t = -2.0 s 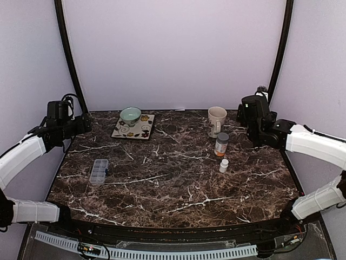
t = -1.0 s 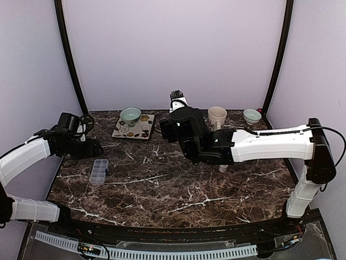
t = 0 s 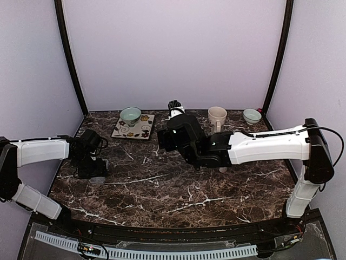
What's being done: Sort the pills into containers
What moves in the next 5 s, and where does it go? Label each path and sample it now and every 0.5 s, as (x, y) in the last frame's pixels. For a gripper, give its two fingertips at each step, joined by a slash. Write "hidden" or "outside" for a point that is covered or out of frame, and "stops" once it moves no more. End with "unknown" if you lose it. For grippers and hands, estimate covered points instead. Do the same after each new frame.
clear plastic pill organizer: (99, 171) (99, 171) (99, 171) (99, 170) (99, 170) (104, 165) (115, 156) (126, 148) (133, 147) (136, 147) (138, 147)
robot's left gripper: (90, 177)/(106, 175) (89, 177)/(104, 175) (90, 178)/(105, 176) (91, 178)/(106, 176) (92, 178)/(106, 175) (96, 176)/(110, 172) (107, 164)/(119, 161) (119, 154)/(130, 152) (125, 152)/(135, 151) (129, 152)/(139, 152) (131, 153)/(141, 154)
robot's right gripper: (160, 130)/(183, 125) (159, 131)/(181, 126) (159, 131)/(181, 126) (159, 131)/(181, 126) (159, 131)/(181, 127) (158, 132)/(180, 128) (155, 134)/(176, 130) (145, 138)/(162, 138) (137, 147)/(151, 150) (137, 144)/(148, 149) (137, 142)/(147, 147)

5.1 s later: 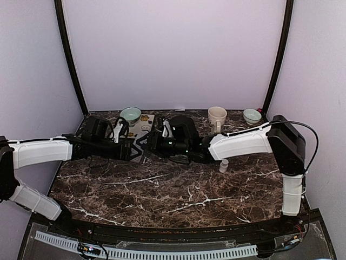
robot's right gripper: (138, 141)/(146, 147) (139, 142)/(146, 146) (139, 143)/(146, 148) (139, 143)/(146, 148) (141, 147)/(148, 152) (141, 147)/(147, 151) (142, 147)/(146, 151) (144, 148)/(146, 150) (145, 149)/(146, 150) (143, 146)/(145, 148) (142, 147)/(147, 150)

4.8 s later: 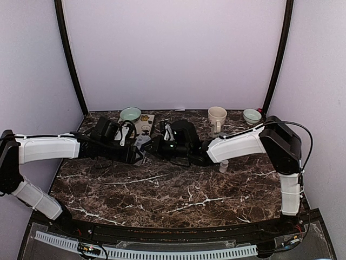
robot's left gripper: (130, 155)/(142, 157) (129, 154)/(141, 157) (130, 155)/(142, 158) (129, 153)/(142, 157) (127, 152)/(140, 157) (126, 151)/(140, 157) stops

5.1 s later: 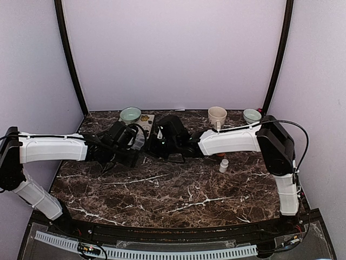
clear plastic pill organizer: (138, 149) (146, 159) (150, 161) (152, 162) (152, 163) (152, 163) (152, 163) (152, 163) (153, 164) (155, 163) (157, 162)
robot's left gripper: (124, 151)/(137, 157) (122, 150)/(140, 157) (124, 150)/(143, 158) (128, 157)/(146, 165) (130, 160)/(147, 167) (131, 159)/(147, 165) (134, 158)/(145, 162) (139, 159)/(143, 161) (141, 160)/(144, 161) (141, 159)/(142, 160) (142, 157)/(143, 158)
robot's right gripper: (142, 149)/(143, 149) (143, 149)/(143, 149) (145, 150)/(145, 151) (146, 149)/(146, 149) (146, 151)/(147, 151) (147, 150)/(147, 151) (147, 150)/(147, 150) (147, 148)/(148, 149) (150, 152)/(156, 156) (158, 146)/(166, 148) (165, 149)/(176, 144)

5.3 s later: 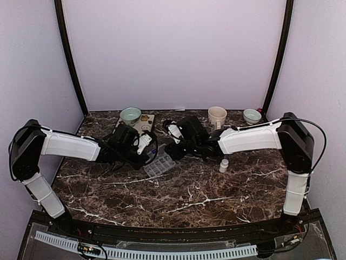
clear plastic pill organizer: (158, 162) (160, 159) (162, 163) (164, 165) (162, 166) (162, 163) (163, 157) (165, 152) (168, 152) stops
robot's left gripper: (147, 157)/(147, 158) (150, 152)/(150, 153) (153, 155)/(154, 156) (155, 156)/(155, 157) (155, 156)/(155, 157) (152, 149)/(155, 156) (142, 139)/(149, 149) (139, 137)/(148, 145) (139, 141)/(149, 149) (140, 144)/(153, 153) (139, 144)/(154, 154)
robot's right gripper: (166, 149)/(178, 140) (170, 153)/(180, 142) (172, 154)/(181, 142) (172, 153)/(178, 143) (169, 154)/(171, 151) (169, 152)/(169, 152) (172, 147)/(172, 146) (175, 145)/(176, 144) (179, 147)/(181, 146) (177, 148)/(182, 144) (176, 145)/(183, 140)

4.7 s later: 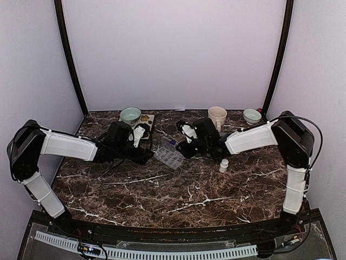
robot's left gripper: (140, 145)/(153, 154) (139, 144)/(154, 153) (141, 147)/(150, 151) (151, 149)/(155, 151) (158, 149)/(161, 150) (161, 154)/(163, 155) (161, 154)/(162, 155) (160, 154)/(161, 155) (159, 154)/(162, 155) (157, 148)/(162, 151) (143, 126)/(154, 131)
robot's right gripper: (177, 148)/(183, 144) (176, 143)/(184, 139) (180, 142)/(187, 137) (177, 144)/(178, 143) (172, 148)/(173, 147) (175, 147)/(176, 147) (179, 143)/(180, 142) (182, 146)/(183, 146) (180, 146)/(183, 145) (173, 143)/(180, 140) (180, 128)/(190, 125)

